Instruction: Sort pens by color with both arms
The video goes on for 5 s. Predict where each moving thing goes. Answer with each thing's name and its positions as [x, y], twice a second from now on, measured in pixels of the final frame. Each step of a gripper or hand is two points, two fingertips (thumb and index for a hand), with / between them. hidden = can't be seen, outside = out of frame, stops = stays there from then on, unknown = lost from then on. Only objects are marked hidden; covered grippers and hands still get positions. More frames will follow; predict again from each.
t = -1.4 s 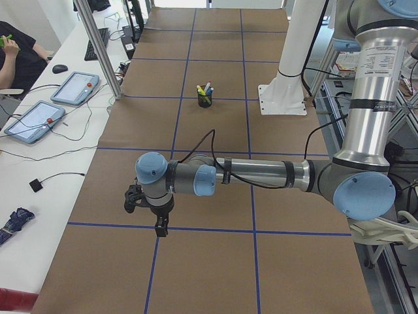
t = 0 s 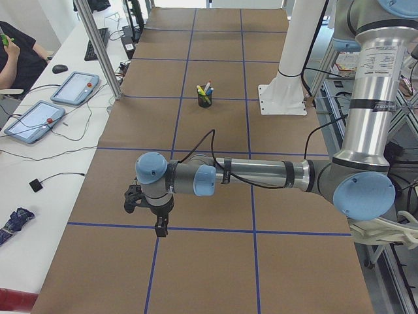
robot's left gripper: [165, 233]/[169, 209] [164, 232]/[168, 209] [163, 232]/[167, 208] [163, 230]/[167, 207] [161, 229]/[165, 206] [161, 229]/[165, 206] [155, 221]/[160, 198] [144, 192]/[151, 171] [142, 169]/[150, 151] [144, 158]/[152, 142] [147, 155]/[155, 139]
robot's right gripper: [211, 4]/outside [211, 4]/outside [211, 4]/outside [210, 3]/outside [210, 3]/outside [210, 3]/outside [207, 1]/outside [203, 1]/outside [197, 3]/outside [190, 16]/[188, 12] [194, 36]/[194, 31]

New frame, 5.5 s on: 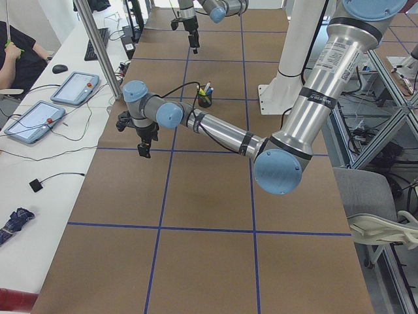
person's hand: [10, 43]/[16, 47] [7, 42]/[13, 46] [3, 40]/[10, 44] [2, 40]/[8, 44] [1, 40]/[8, 43] [1, 40]/[8, 43] [1, 40]/[8, 43] [1, 40]/[7, 43] [2, 39]/[8, 43] stops
robot's left gripper: [149, 157]/[156, 141] [155, 153]/[161, 138] stops
robot's right gripper: [196, 54]/[198, 49] [195, 72]/[197, 64] [203, 84]/[203, 75] [204, 90]/[205, 81] [206, 94]/[208, 87] [207, 95]/[209, 87] [208, 94]/[209, 88] [209, 93]/[210, 88] [210, 92]/[211, 88] [211, 92]/[212, 89] [210, 88]/[211, 87]

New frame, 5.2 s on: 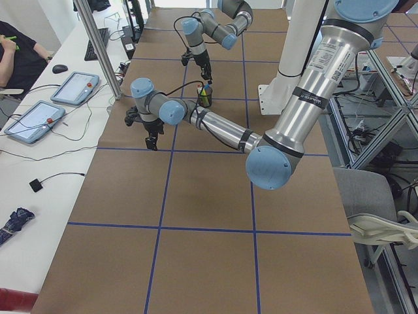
blue pen: [204, 89] [201, 75] [197, 61] [175, 58] [154, 63] [151, 70] [153, 77] [156, 84] [159, 88] hidden hidden
person's hand: [3, 37]/[11, 41] [5, 35]/[14, 39] [7, 34]/[17, 38] [10, 32]/[21, 36] [12, 32]/[23, 35] [13, 34]/[25, 39] [12, 34]/[23, 39] [11, 35]/[20, 38] stops
robot's left gripper: [155, 150]/[162, 135] [155, 149]/[161, 134] [155, 149]/[161, 134] [155, 148]/[161, 133] [154, 147]/[160, 132] [152, 145]/[159, 130] [152, 144]/[158, 130] [152, 144]/[158, 129] [150, 143]/[157, 128] [147, 133]/[154, 118] [154, 111]/[163, 97]
robot's right gripper: [210, 84]/[211, 82] [213, 69]/[214, 67] [208, 54]/[209, 53] [184, 55]/[185, 54] [162, 61]/[162, 60] [159, 70]/[159, 68] [162, 80]/[163, 78] [164, 83]/[164, 81] [164, 86]/[164, 79] [161, 79]/[162, 70] [158, 60]/[160, 54]

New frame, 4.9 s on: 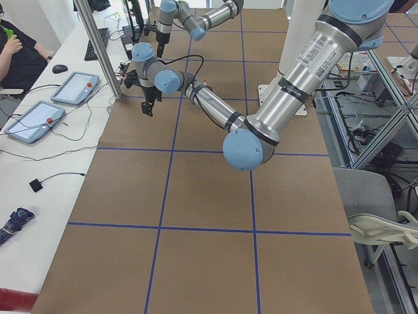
robot's left gripper: [151, 115]/[160, 101] [166, 94]/[178, 83] [173, 72]/[187, 65] [180, 60]/[196, 63] [186, 64]/[201, 66] [193, 70]/[208, 70] [198, 75]/[212, 75] [200, 79]/[212, 79] [202, 81]/[211, 82] [204, 83]/[212, 83] [205, 84]/[211, 84]
robot's right gripper: [158, 63]/[160, 56] [159, 48]/[164, 42] [164, 40]/[169, 36] [168, 36]/[174, 32] stops

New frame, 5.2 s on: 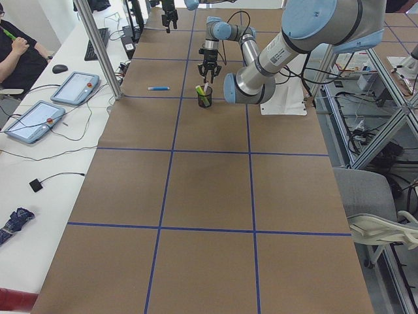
white marker with red cap: [204, 93] [204, 93] [204, 93] [203, 92] [202, 91] [202, 85] [200, 77] [192, 71] [183, 67] [171, 72] [158, 77]
person's hand: [17, 39]/[26, 41] [14, 38]/[22, 39] [11, 38]/[19, 38] [9, 39]/[17, 39] [11, 38]/[20, 39] [12, 37]/[21, 38] stops
robot's left gripper: [205, 84]/[211, 84] [203, 84]/[210, 84] [203, 84]/[209, 84] [203, 84]/[207, 85] [202, 84]/[205, 84] [201, 78]/[203, 78] [203, 68]/[206, 68] [201, 58]/[204, 58] [185, 56]/[188, 56] [164, 56]/[167, 56] [151, 69]/[153, 68]

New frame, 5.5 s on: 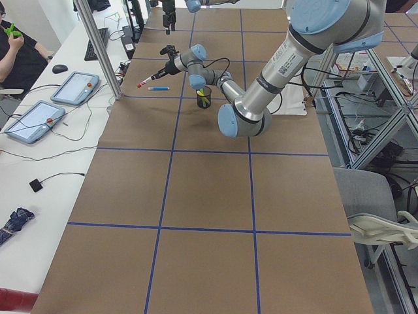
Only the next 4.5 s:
white marker with red cap: [146, 81] [147, 82] [145, 85] [151, 92] [157, 99] stops
robot's left gripper: [152, 78]/[153, 77] [153, 80]/[154, 79] [152, 82]/[153, 81] [151, 83]/[155, 79] [141, 70]/[149, 67] [118, 75]/[129, 71] [101, 95]/[114, 87] [102, 102]/[115, 93] stops
robot's right gripper: [168, 35]/[173, 32] [168, 35]/[173, 32] [168, 35]/[173, 32] [168, 35]/[173, 32] [167, 34]/[172, 31] [167, 35]/[172, 32] [173, 46]/[180, 42] [186, 61]/[194, 56] [196, 77]/[203, 71] [199, 82]/[204, 77]

